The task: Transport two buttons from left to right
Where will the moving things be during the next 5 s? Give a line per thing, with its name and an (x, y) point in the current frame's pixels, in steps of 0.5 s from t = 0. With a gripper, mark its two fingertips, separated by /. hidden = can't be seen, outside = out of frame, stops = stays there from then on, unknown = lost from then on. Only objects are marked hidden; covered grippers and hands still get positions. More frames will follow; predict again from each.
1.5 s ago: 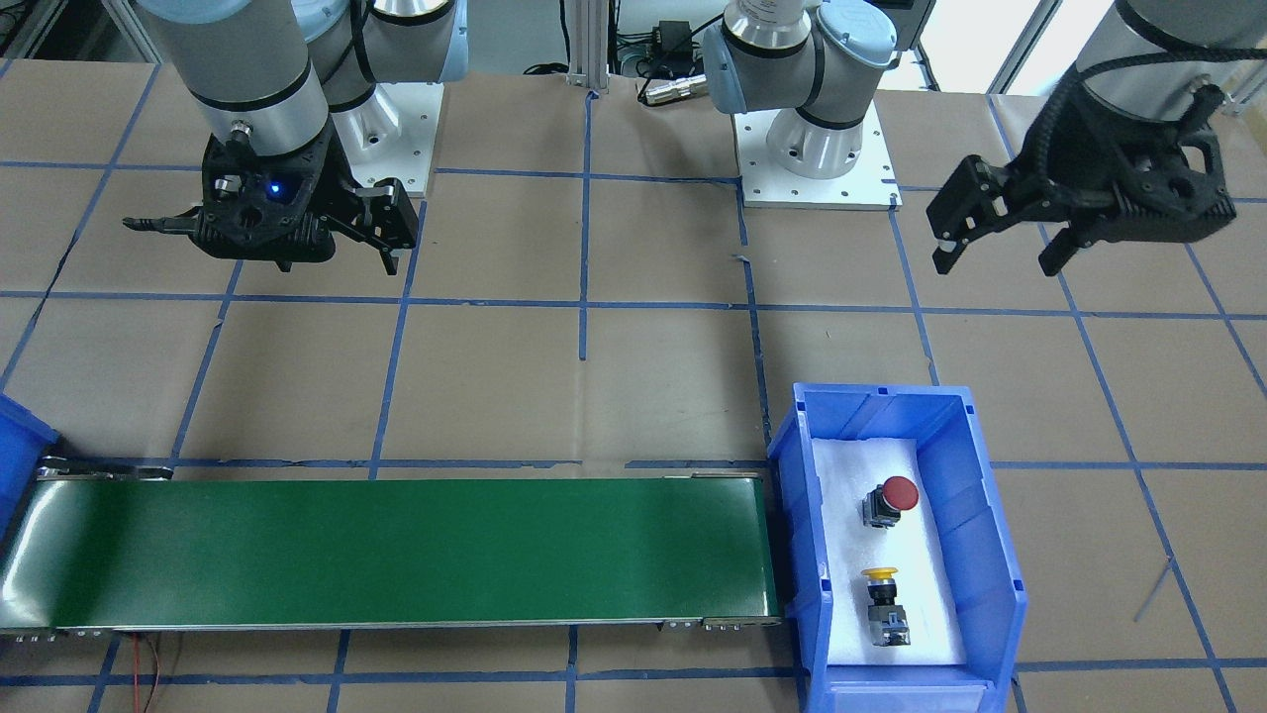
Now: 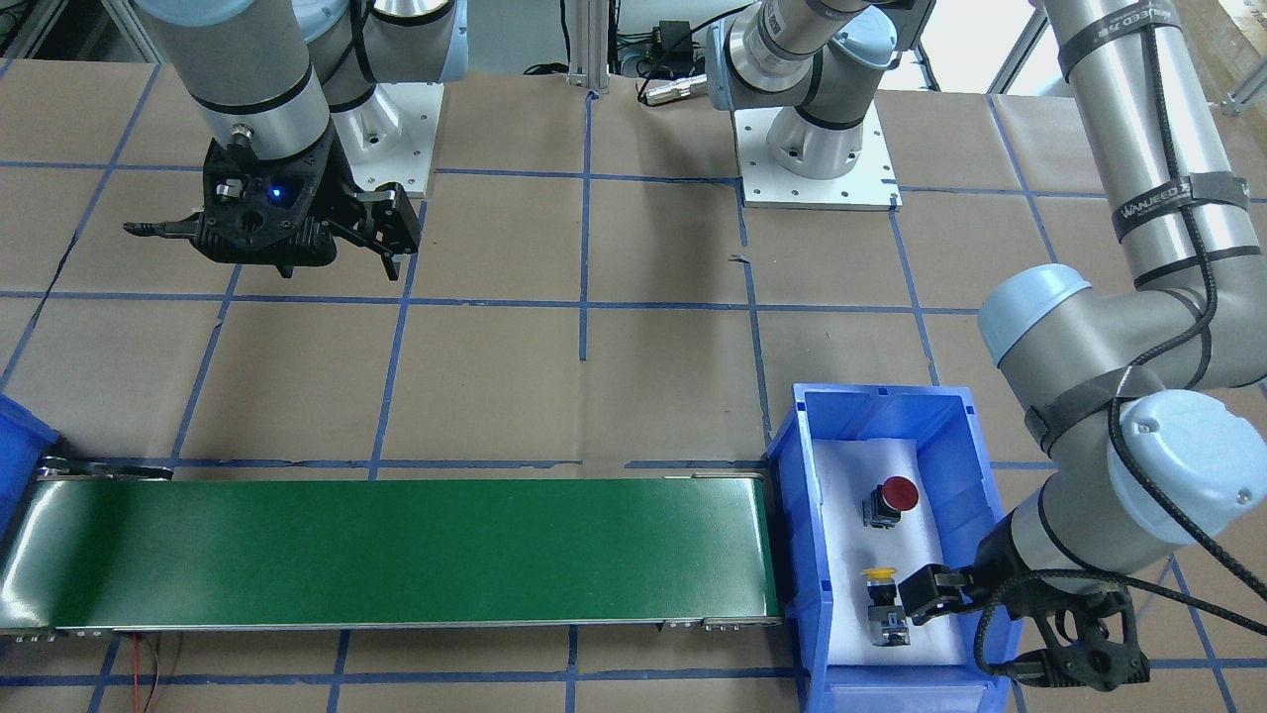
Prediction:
yellow-capped push button: (885, 606) (885, 606) (885, 606) (887, 605) (895, 598) (904, 592) (909, 588) hidden hidden hidden hidden
robot's left gripper: (1004, 608)/(916, 613) (980, 628)/(897, 632) (952, 629)/(874, 632) (937, 622)/(862, 625) (925, 619)/(861, 621) (907, 621)/(880, 623) (943, 559)/(911, 560) (890, 485)/(855, 486) (776, 526)/(742, 527) (744, 579)/(712, 580) (718, 567)/(688, 568)
robot's right gripper: (390, 269)/(292, 266) (389, 269)/(290, 266) (388, 270)/(290, 267) (388, 271)/(289, 267) (387, 270)/(288, 267) (386, 270)/(287, 266) (386, 270)/(287, 266) (385, 270)/(286, 266) (385, 270)/(285, 266) (382, 273)/(282, 269) (360, 279)/(260, 274)

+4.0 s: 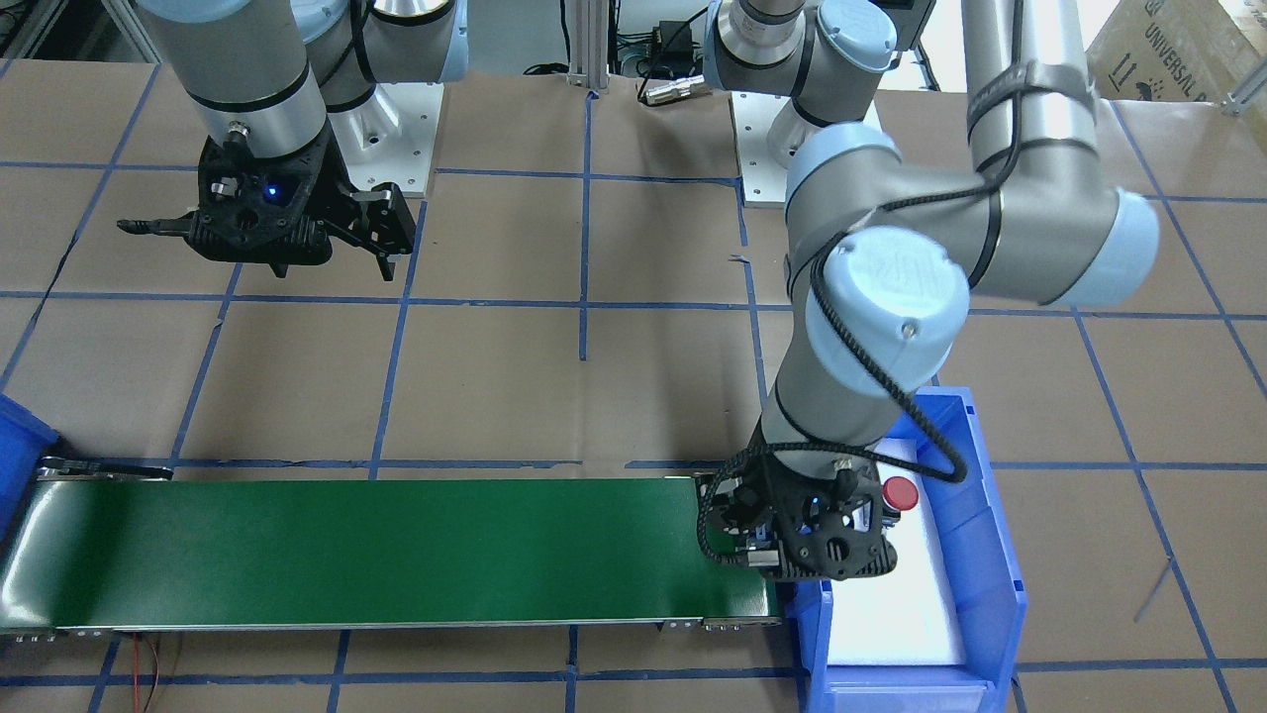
yellow-capped push button: hidden hidden hidden hidden hidden (647, 535) (638, 535) (627, 536) (615, 537) (602, 537) (588, 537)
robot's left gripper: (772, 533)/(739, 535) (742, 579)/(711, 580) (717, 566)/(686, 567) (693, 544)/(663, 545) (721, 540)/(640, 542) (852, 569)/(758, 568) (951, 550)/(863, 549) (939, 522)/(858, 522) (931, 505)/(853, 505) (938, 498)/(861, 496) (941, 496)/(864, 493)
robot's right gripper: (385, 270)/(286, 266) (381, 274)/(281, 270) (360, 279)/(261, 274) stops

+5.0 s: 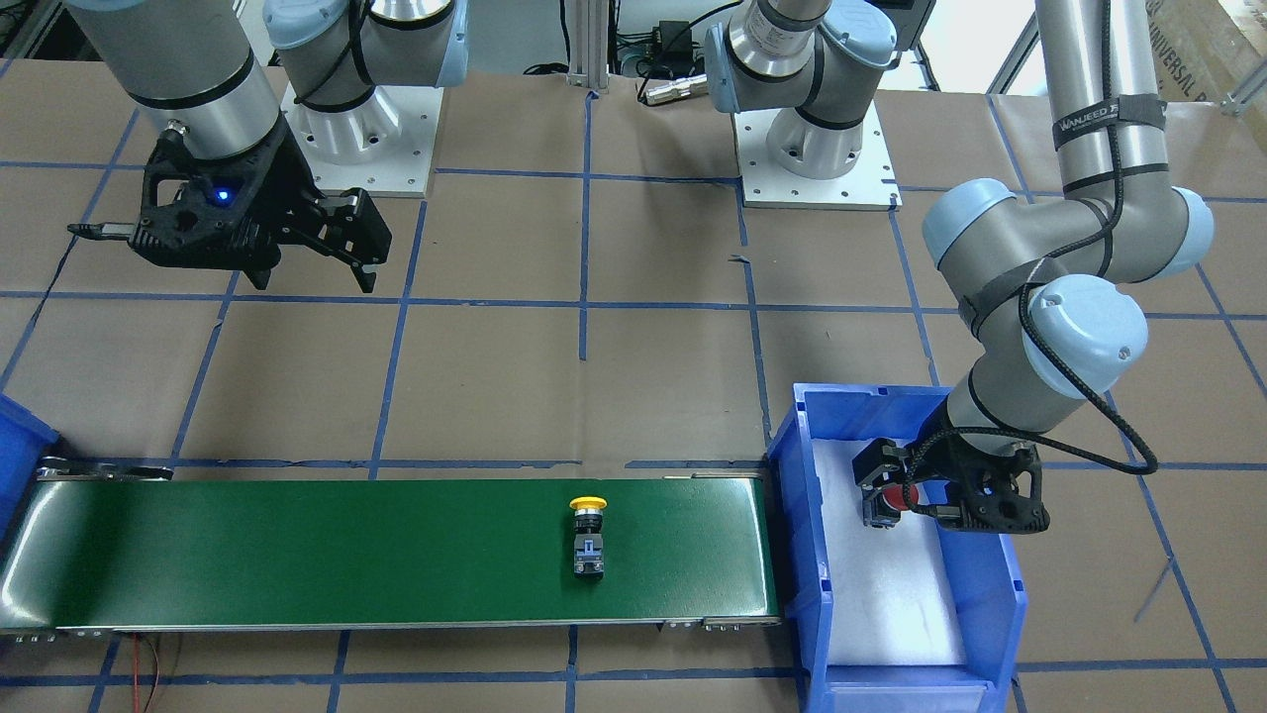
yellow-capped push button: (588, 537) (576, 537) (563, 537) (550, 537) (537, 538) (524, 539) (511, 539) (499, 539) (486, 539) (473, 539) (459, 539)
red-capped push button: (891, 501) (891, 501) (891, 501) (903, 486) (918, 467) (934, 447) (886, 465) (813, 498) (739, 531) (721, 543) (707, 554)
robot's left gripper: (941, 496)/(865, 493) (943, 496)/(868, 495) (936, 494)/(865, 494) (915, 493)/(869, 493) (925, 504)/(891, 504) (957, 454)/(917, 454) (904, 417)/(860, 419) (812, 489)/(770, 491) (756, 522)/(716, 525) (730, 537)/(691, 541) (725, 541)/(687, 545)

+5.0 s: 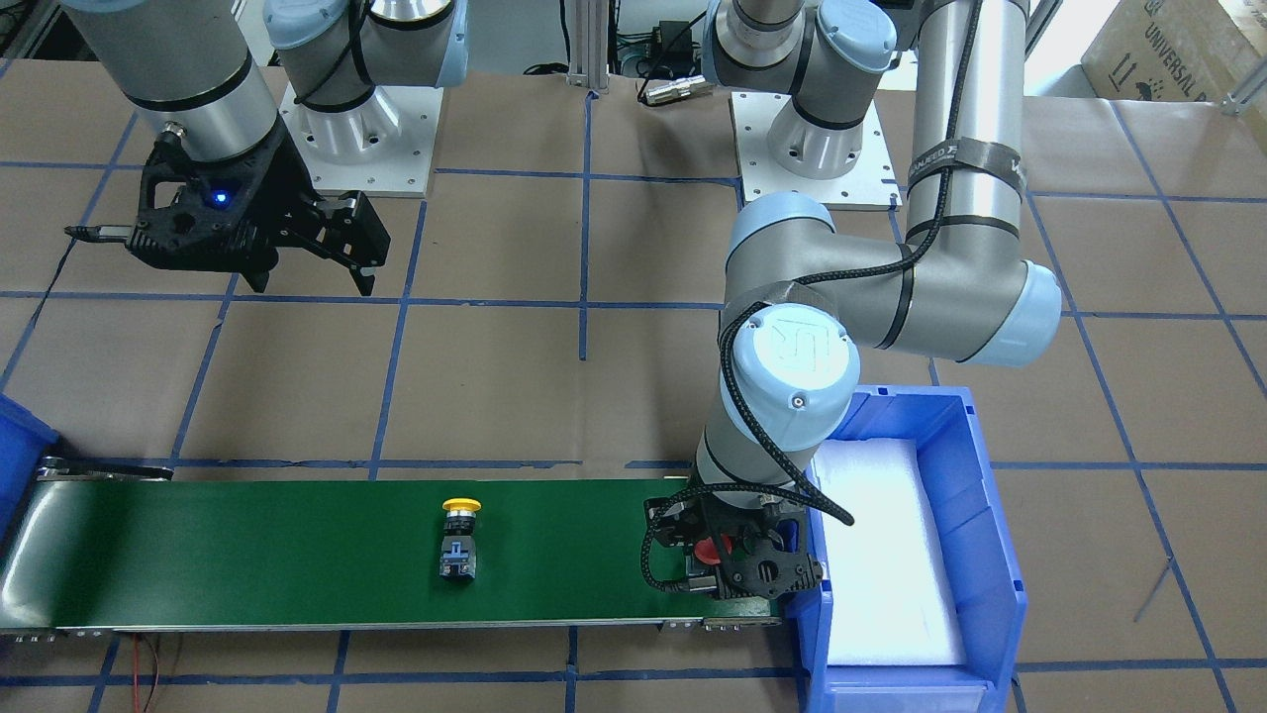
yellow-capped push button: (459, 539) (446, 539) (433, 539) (420, 540) (408, 540) (394, 541) (380, 541) (366, 541) (353, 541) (340, 541) (326, 541)
red-capped push button: (707, 555) (696, 553) (684, 553) (670, 553) (656, 553) (642, 553) (629, 553) (615, 553) (602, 553) (589, 553) (574, 554)
robot's left gripper: (725, 541)/(687, 545) (735, 539)/(675, 547) (763, 525)/(673, 536) (845, 491)/(750, 498) (938, 419)/(841, 420) (992, 374)/(888, 365) (995, 303)/(890, 292) (984, 280)/(881, 270) (949, 273)/(849, 269) stops
robot's right gripper: (364, 284)/(265, 281) (363, 284)/(264, 281) (362, 284)/(263, 281) (320, 298)/(217, 295) (187, 406)/(76, 401) (177, 519)/(74, 518) (204, 549)/(105, 553) (195, 569)/(97, 573) (178, 592)/(78, 597) (186, 583)/(88, 587) (187, 580)/(90, 584)

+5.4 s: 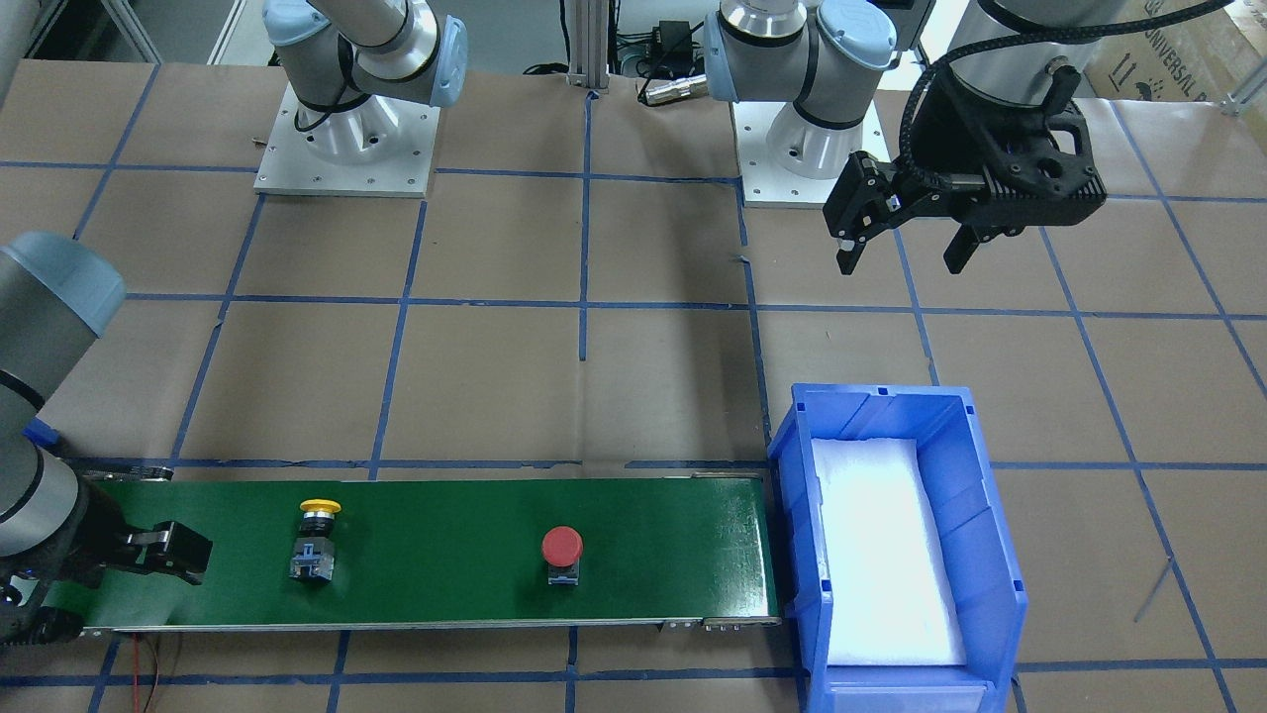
yellow-capped push button: (315, 541) (301, 541) (288, 542) (274, 543) (260, 543) (249, 543) hidden hidden hidden hidden hidden
red-capped push button: (562, 555) (548, 555) (534, 555) (519, 555) (505, 555) (491, 555) (478, 555) (466, 556) (452, 557) (438, 557) (424, 557)
robot's right gripper: (190, 577)/(93, 581) (193, 572)/(97, 575) (198, 571)/(103, 574) (215, 571)/(121, 574) (253, 556)/(158, 563) (274, 545)/(187, 552) (253, 542)/(213, 545) (128, 567)/(91, 568) outside outside outside

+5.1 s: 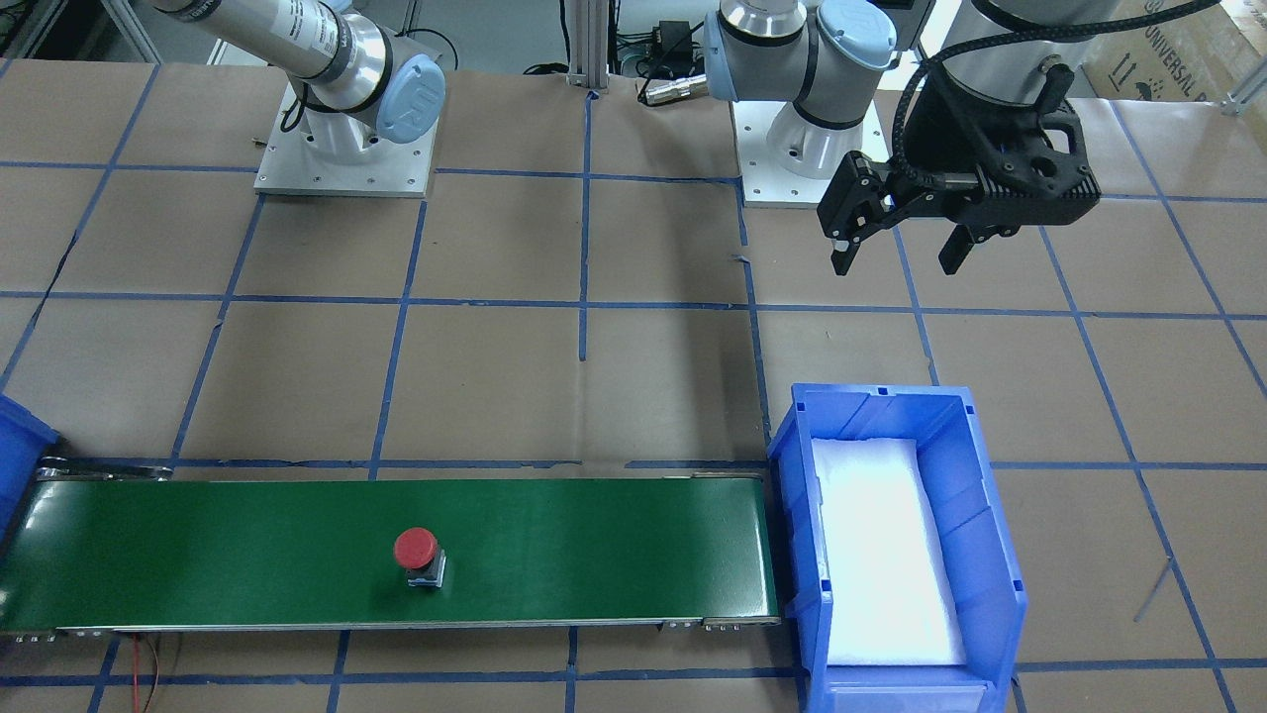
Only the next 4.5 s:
red-capped push button: (420, 557) (407, 557) (394, 557) (381, 558) (369, 558) (355, 558) (342, 558) (329, 558) (317, 558) (305, 558)
robot's right gripper: outside outside outside outside (69, 543)/outside (98, 545)/outside (113, 547)/(6, 573) (124, 545)/(19, 575) (129, 535)/(27, 582) (122, 525)/(26, 593)

